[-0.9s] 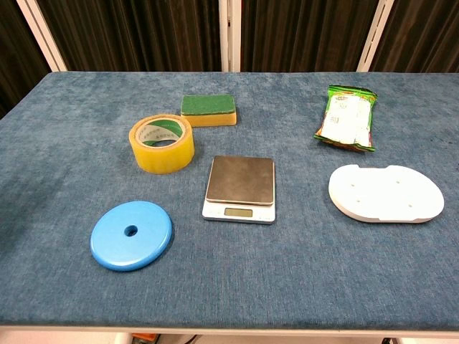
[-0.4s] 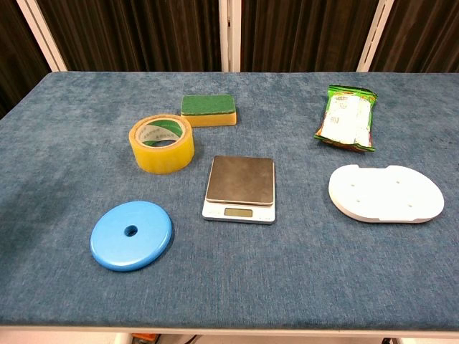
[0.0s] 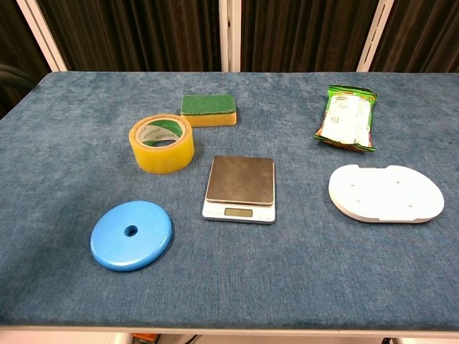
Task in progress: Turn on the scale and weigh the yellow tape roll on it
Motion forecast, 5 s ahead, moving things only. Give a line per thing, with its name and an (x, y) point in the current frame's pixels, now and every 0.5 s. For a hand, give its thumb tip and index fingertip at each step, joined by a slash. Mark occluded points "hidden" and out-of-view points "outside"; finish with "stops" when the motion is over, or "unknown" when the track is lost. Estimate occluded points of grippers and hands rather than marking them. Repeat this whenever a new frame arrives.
five-fingered robot hand: outside (123, 243)/(171, 164) (171, 238)/(213, 193) (190, 234)/(225, 205) (186, 231)/(217, 205) (182, 233)/(212, 208) (183, 236)/(213, 212) (184, 219)/(216, 193) (183, 167)/(205, 112) (187, 154)/(187, 95) (176, 166)/(186, 110)

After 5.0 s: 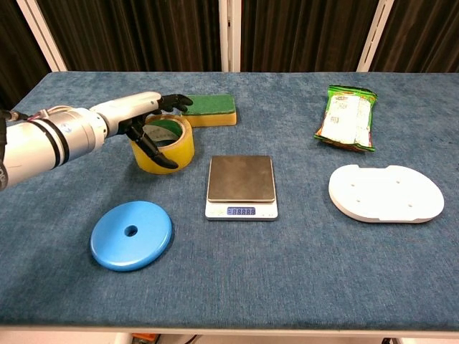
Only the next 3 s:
yellow tape roll: (162, 143) (175, 139) (229, 115) (253, 161) (246, 162) stops
five-fingered robot hand: (176, 166)/(186, 110) (188, 165)/(194, 109) (241, 148)/(252, 75) (264, 196)/(279, 126) (259, 193)/(269, 130) (255, 192)/(270, 120) (153, 139)/(172, 44)

